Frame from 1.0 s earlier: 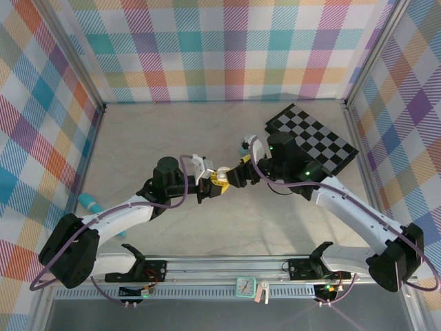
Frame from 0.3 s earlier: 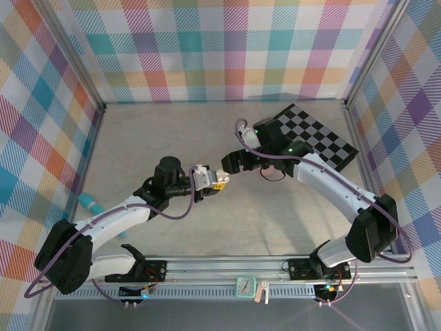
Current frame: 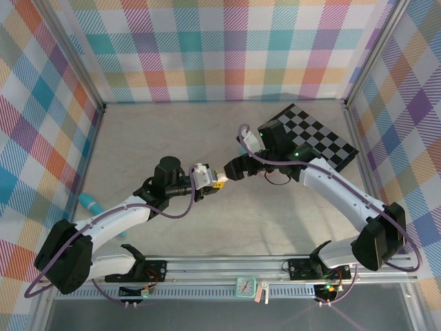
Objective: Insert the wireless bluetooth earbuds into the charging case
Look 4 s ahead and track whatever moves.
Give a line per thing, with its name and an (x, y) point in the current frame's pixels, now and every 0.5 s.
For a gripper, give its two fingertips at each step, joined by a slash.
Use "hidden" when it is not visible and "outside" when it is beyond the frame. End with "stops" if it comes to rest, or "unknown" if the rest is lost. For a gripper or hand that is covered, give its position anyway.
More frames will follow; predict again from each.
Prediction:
white round charging case: (221, 177) (225, 183) (225, 183) (226, 182) (236, 176) (239, 179) stops
robot's left gripper: (222, 178)/(223, 182) (226, 185)/(227, 189) (226, 188)/(227, 193) (226, 183)/(227, 193) (214, 180)/(222, 205) (210, 185)/(218, 210) (192, 172)/(208, 191) (149, 166)/(172, 170) (144, 158)/(166, 158)
robot's right gripper: (225, 171)/(239, 163) (235, 194)/(240, 171) (229, 191)/(228, 178) (228, 188)/(228, 183) (243, 170)/(245, 167) (238, 185)/(241, 185) (238, 176)/(253, 172) (281, 164)/(304, 161) (288, 164)/(310, 163)

